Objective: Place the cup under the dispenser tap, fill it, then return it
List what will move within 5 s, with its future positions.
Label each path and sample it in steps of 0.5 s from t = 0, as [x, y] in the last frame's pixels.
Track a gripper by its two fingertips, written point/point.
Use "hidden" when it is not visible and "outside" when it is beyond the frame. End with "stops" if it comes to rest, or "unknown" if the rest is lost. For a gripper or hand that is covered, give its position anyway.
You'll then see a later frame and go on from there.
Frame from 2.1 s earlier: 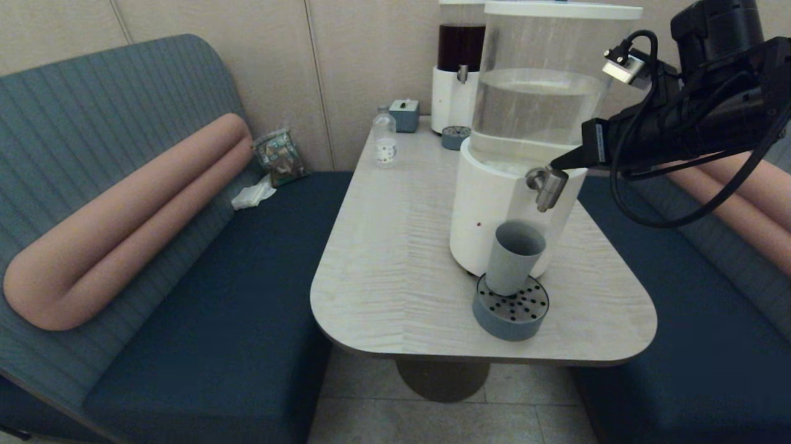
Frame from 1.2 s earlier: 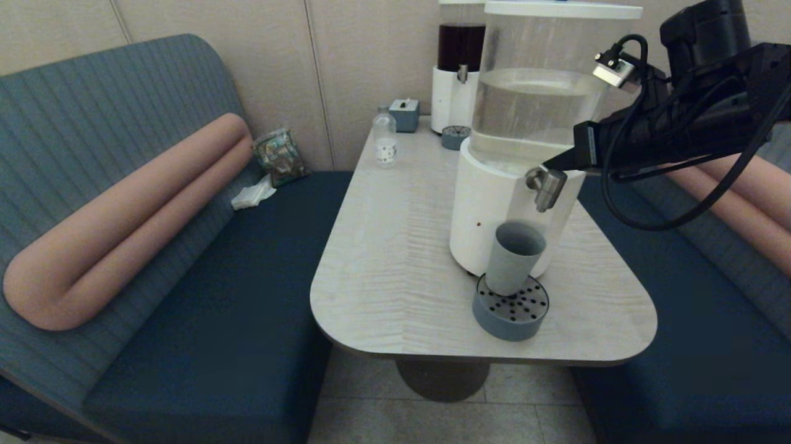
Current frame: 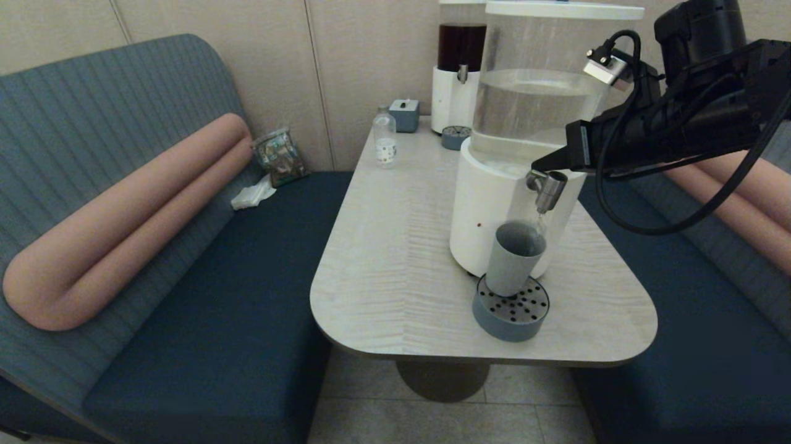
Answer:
robot's right gripper: [531, 163]/[532, 164] [532, 160]/[533, 160] [544, 142]/[545, 142] [610, 96]/[611, 96] outside outside outside outside outside outside outside

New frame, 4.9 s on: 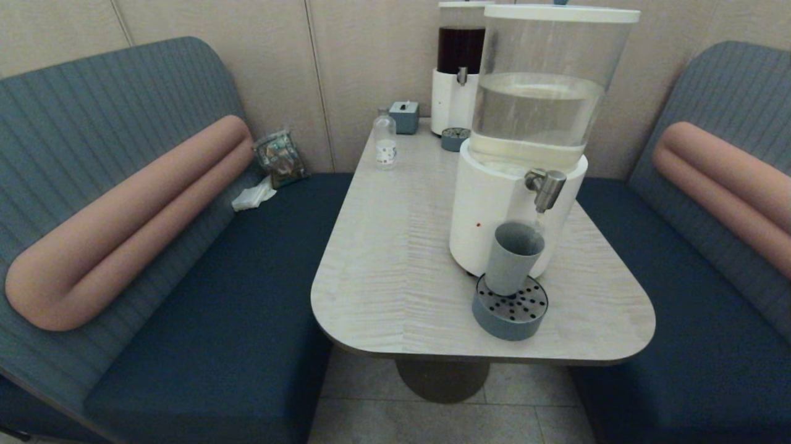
robot's right gripper: outside outside outside outside [737, 129]/[738, 129] [602, 179]/[603, 178] [574, 180]/[575, 179] [558, 176]/[559, 175] [542, 179]/[544, 179] [536, 177]/[537, 177] [532, 172]/[534, 172]

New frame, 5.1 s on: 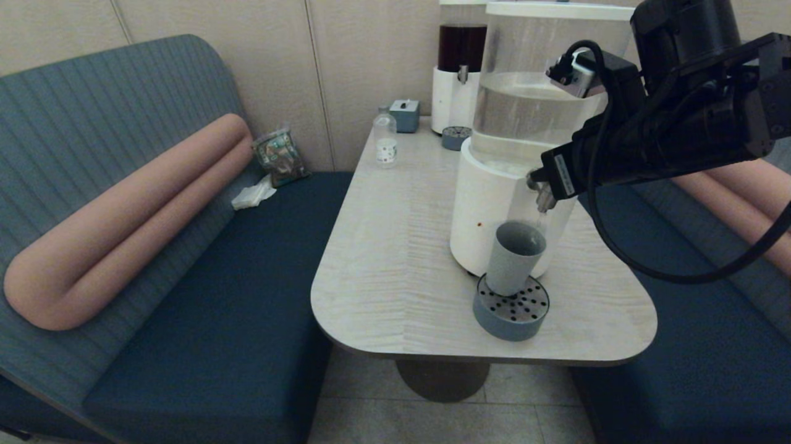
robot's right gripper: [532, 171]/[534, 170] [531, 168]/[532, 168] [530, 169]/[532, 169] [535, 165]/[536, 165] [541, 164]/[542, 164] [546, 165]/[547, 165] [551, 160]/[552, 159] [571, 127]/[573, 126] outside outside outside

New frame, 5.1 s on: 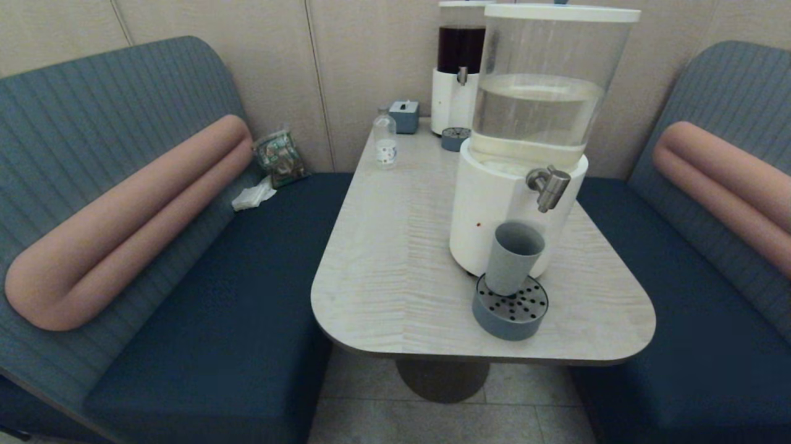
robot's left gripper: outside outside outside outside outside outside outside outside [100, 235]/[101, 236] [266, 239]/[267, 239] [334, 273]/[335, 274]

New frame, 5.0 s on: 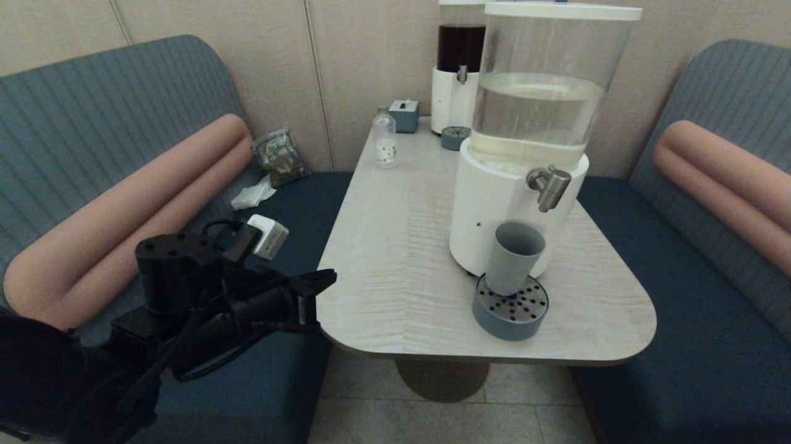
robot's left gripper: [334, 273]/[335, 274] [342, 260]/[367, 271] [374, 271]/[416, 296] [384, 265]/[435, 294] [401, 260]/[455, 292] [420, 276]/[477, 314] [434, 276]/[493, 316] [451, 281]/[512, 326] [467, 290]/[533, 340] [477, 284]/[544, 333] [482, 272]/[548, 317]

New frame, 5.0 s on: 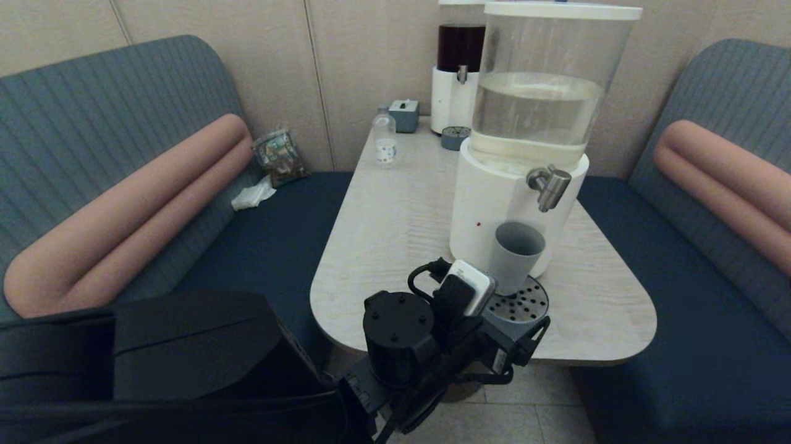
robot's left gripper: [482, 272]/[548, 317] [480, 262]/[543, 302] [483, 256]/[545, 292] [482, 248]/[541, 280] [485, 241]/[544, 271] [480, 232]/[537, 259] [481, 231]/[538, 259] [481, 230]/[537, 257] [479, 230]/[536, 256] [481, 226]/[539, 253] [492, 233]/[527, 250]

